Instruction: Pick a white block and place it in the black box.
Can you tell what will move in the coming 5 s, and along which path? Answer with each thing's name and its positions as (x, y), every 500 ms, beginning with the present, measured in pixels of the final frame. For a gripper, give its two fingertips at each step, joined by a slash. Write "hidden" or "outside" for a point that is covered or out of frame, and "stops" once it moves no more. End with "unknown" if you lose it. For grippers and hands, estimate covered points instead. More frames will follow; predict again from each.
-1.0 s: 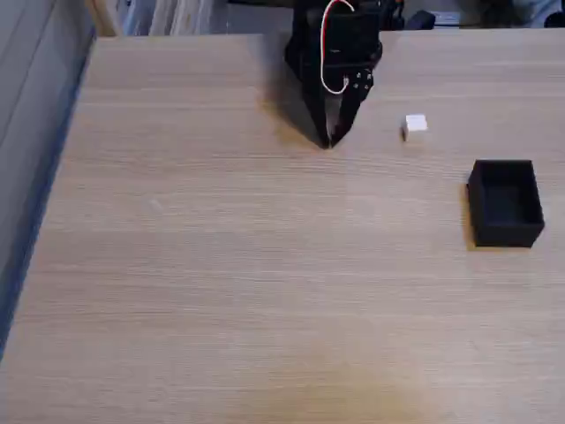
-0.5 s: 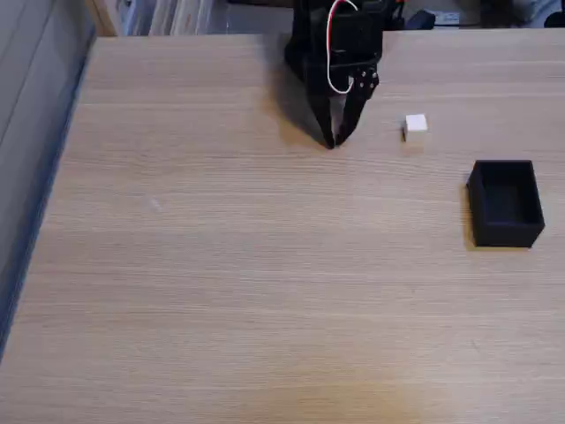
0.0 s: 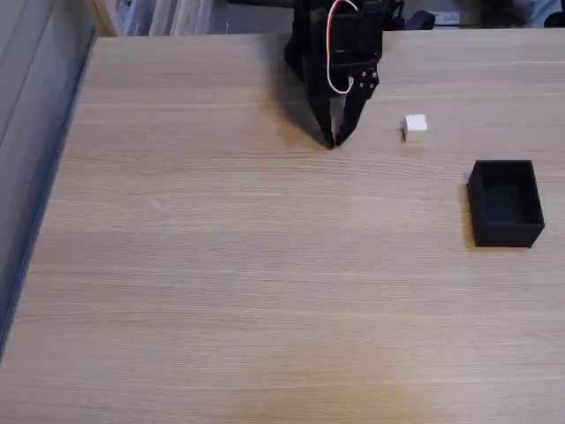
gripper: (336, 144)/(336, 144) (332, 144)/(332, 144) (331, 144)/(331, 144) (334, 134)/(341, 133) (351, 97)/(379, 95) (381, 100)/(415, 97) (385, 107)/(415, 107) (391, 107)/(427, 108) (392, 117)/(428, 120) (394, 118)/(429, 122) (397, 120)/(432, 124)

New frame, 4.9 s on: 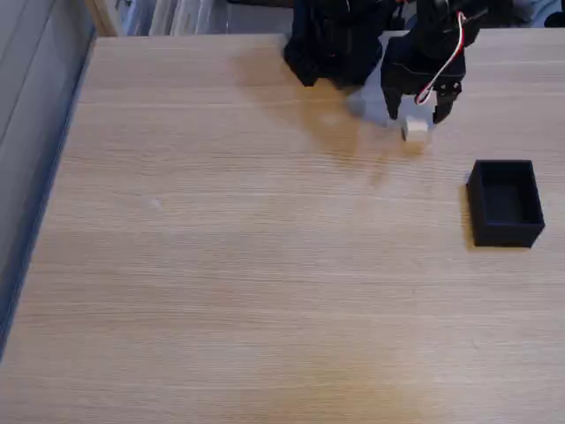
white block: (415, 128) (415, 128) (423, 122) (431, 117) (455, 127) (501, 162) (518, 174) (507, 186) stops
gripper: (396, 118)/(431, 122) (391, 123)/(425, 127) (388, 127)/(416, 130) (388, 121)/(402, 121) (462, 111)/(476, 104) (522, 157)/(536, 150) (503, 188)/(518, 181) (505, 178)/(537, 164) (419, 159)/(419, 159) (335, 153)/(335, 153) (333, 144)/(333, 144)

